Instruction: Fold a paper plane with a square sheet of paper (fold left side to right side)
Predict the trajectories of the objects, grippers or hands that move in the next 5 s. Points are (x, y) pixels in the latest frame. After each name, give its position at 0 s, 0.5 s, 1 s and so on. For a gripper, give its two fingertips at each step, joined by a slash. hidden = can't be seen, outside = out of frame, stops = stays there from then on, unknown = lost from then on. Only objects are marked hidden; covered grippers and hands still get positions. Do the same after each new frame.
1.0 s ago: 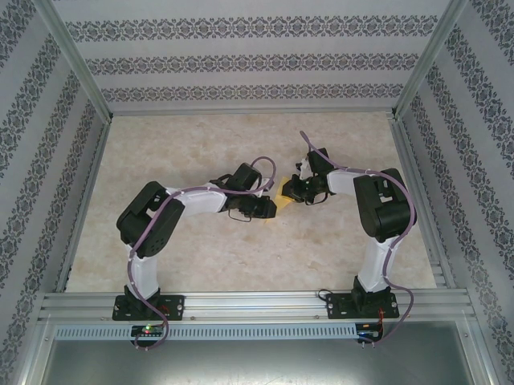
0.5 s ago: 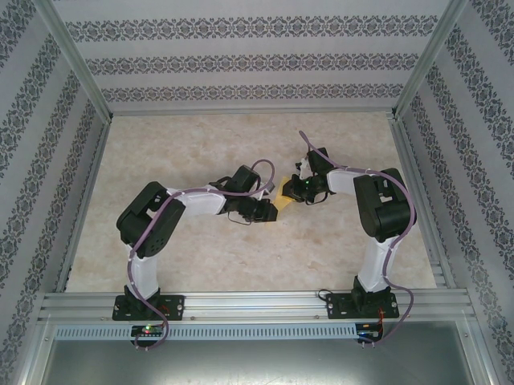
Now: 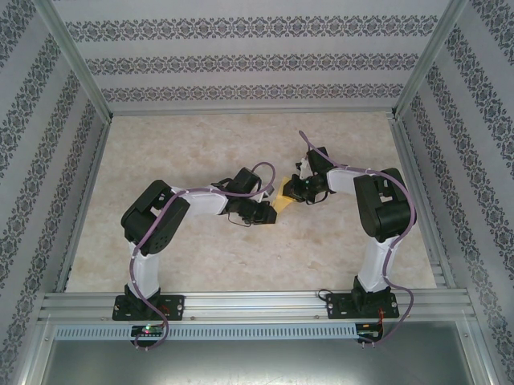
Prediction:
yellow folded paper: (288, 192) (288, 192) (288, 192) (288, 192) (288, 192) (288, 192) (291, 191) (292, 191) (292, 191) (290, 194) (257, 199)
robot's left gripper: (273, 223)/(276, 222) (271, 222)/(274, 221) (266, 221)/(268, 220) (279, 205)/(282, 204) (276, 212)/(279, 212) (270, 220)/(273, 220) (258, 222)/(262, 222) (241, 197)/(253, 197) (225, 197)/(240, 197) (224, 197)/(240, 196) (204, 186)/(223, 183)
robot's right gripper: (284, 195)/(286, 196) (285, 195)/(286, 196) (285, 196)/(287, 197) (284, 196)/(286, 197) (285, 196)/(287, 197) (285, 196)/(287, 197) (288, 183)/(296, 185) (282, 197)/(300, 202) (282, 199)/(294, 202) (291, 199)/(291, 199) (264, 195)/(264, 195)

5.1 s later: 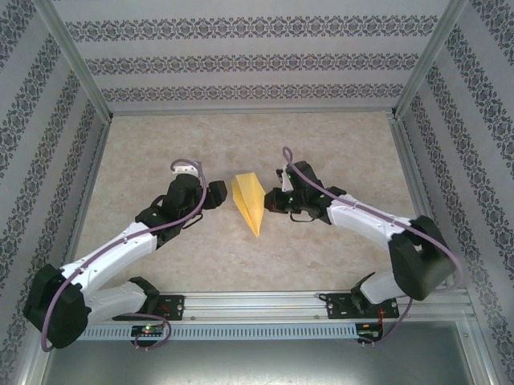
yellow folded paper: (249, 200) (266, 214) (266, 214) (267, 210) (273, 187) (277, 169) (276, 172) stops
robot's left gripper: (202, 187)/(222, 185) (202, 193)/(223, 190) (204, 192)/(226, 190) (203, 192)/(225, 189) (201, 190)/(227, 188) (212, 185)/(236, 195) (215, 180)/(239, 195) (205, 177)/(232, 189) (187, 175)/(215, 179) (147, 183)/(177, 181) (141, 194)/(170, 193)
robot's right gripper: (265, 202)/(265, 202) (282, 213)/(293, 214) (266, 224)/(279, 222) (265, 229)/(273, 227) (270, 200)/(272, 200) (276, 179)/(278, 180) (275, 184)/(280, 184) (277, 184)/(284, 184) (284, 175)/(299, 174) (336, 174)/(364, 180) (345, 177)/(371, 184)

